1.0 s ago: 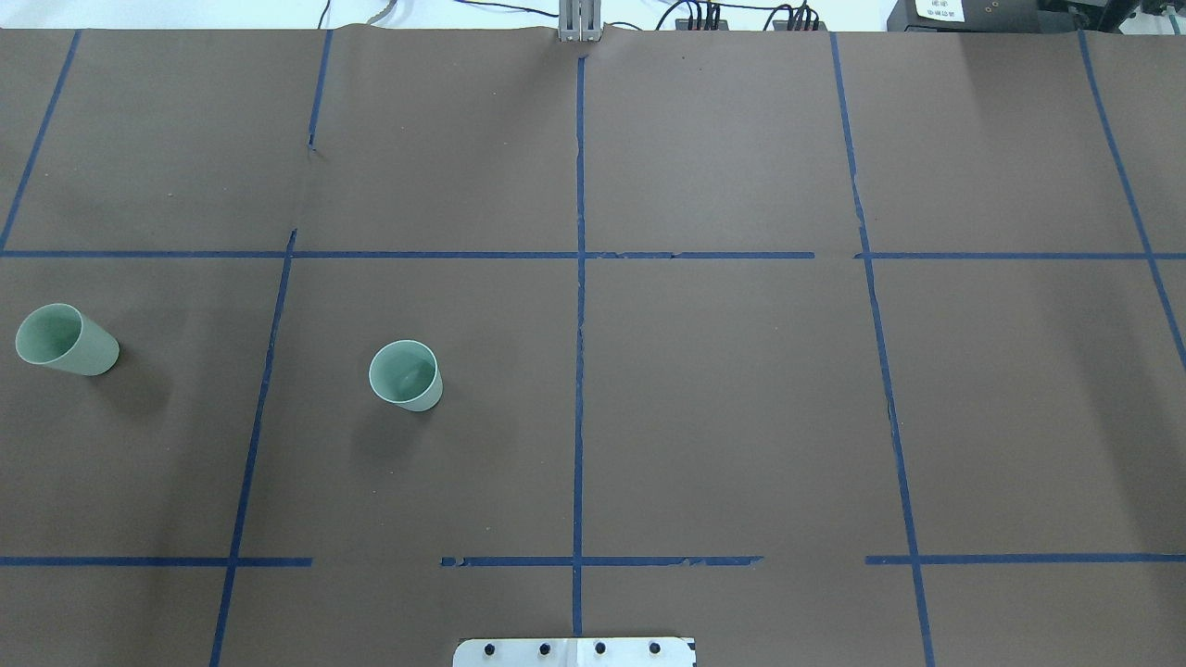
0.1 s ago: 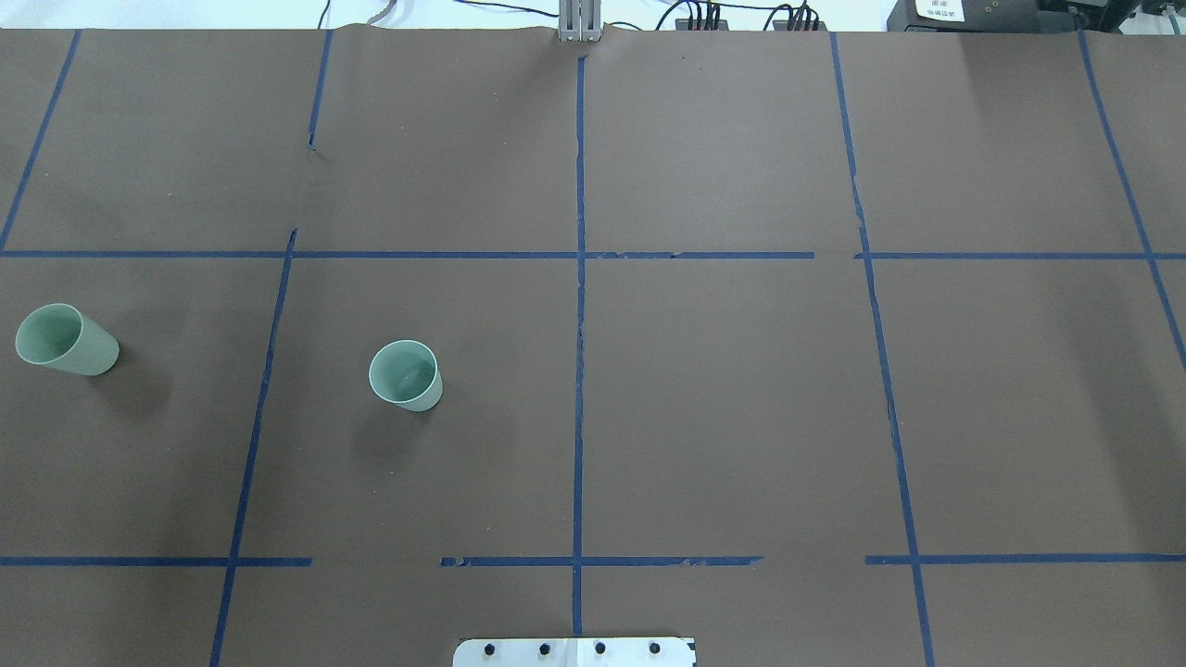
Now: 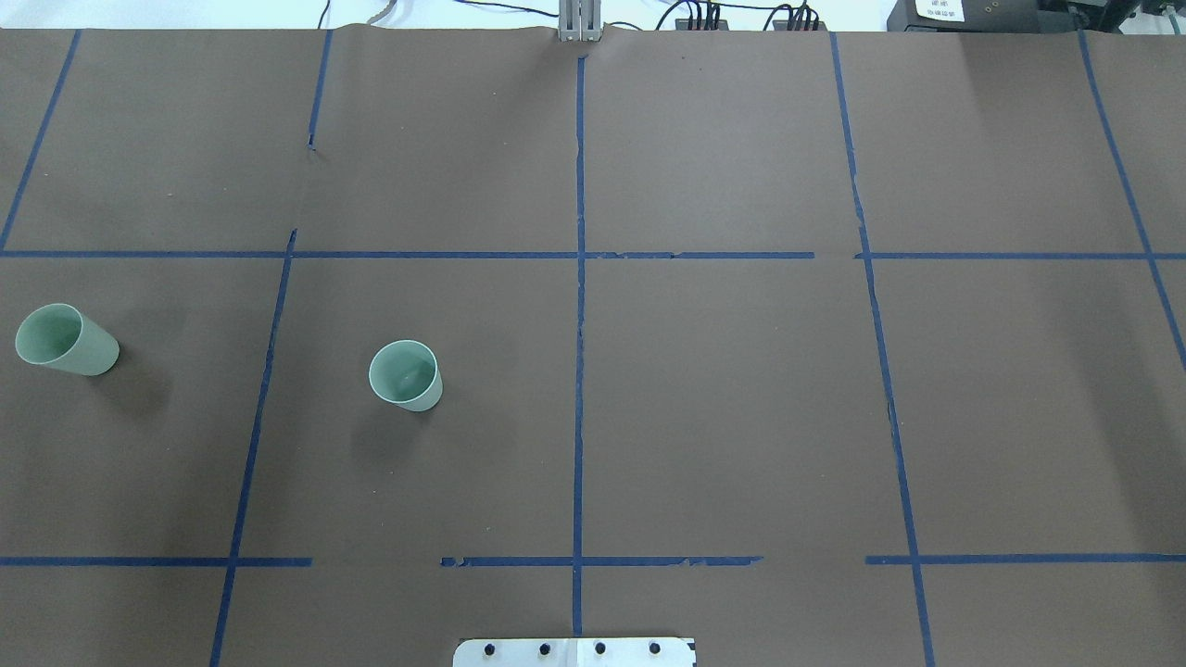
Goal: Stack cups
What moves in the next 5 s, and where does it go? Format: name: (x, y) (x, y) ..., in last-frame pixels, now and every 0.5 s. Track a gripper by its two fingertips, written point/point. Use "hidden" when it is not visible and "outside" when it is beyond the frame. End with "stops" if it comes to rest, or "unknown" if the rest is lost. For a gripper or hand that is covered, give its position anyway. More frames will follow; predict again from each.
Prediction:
mint green cup: (67, 341) (67, 341) (67, 341) (67, 341) (69, 337) (110, 318) (191, 283) (271, 248) (368, 293) (378, 324) (384, 340)
black gripper: outside outside (28, 315)/(0, 343) (40, 332)/(10, 343) (35, 332)/(18, 338) (71, 315)/(62, 319) (151, 281)/(141, 286) (230, 248)/(221, 253) (335, 298)/(325, 304) (345, 329)/(335, 335) (352, 346)/(343, 352)

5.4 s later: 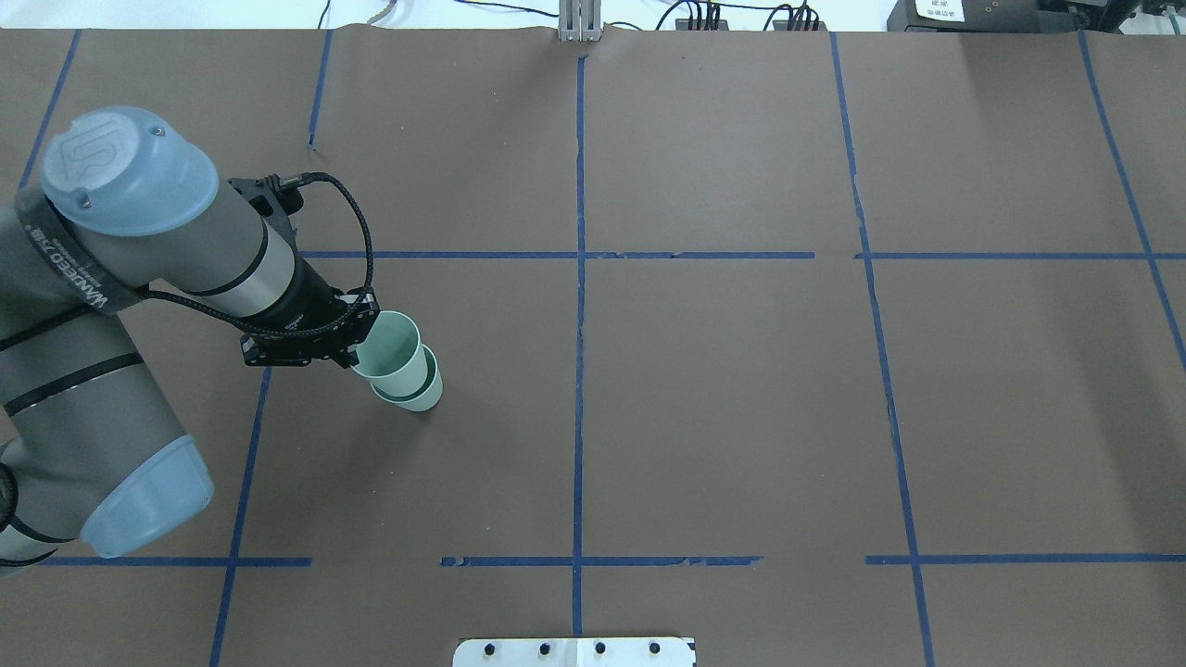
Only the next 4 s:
black gripper: (358, 358)/(348, 363) (379, 339)/(318, 364) (280, 312)/(199, 344) (99, 279)/(18, 307) outside outside outside outside outside

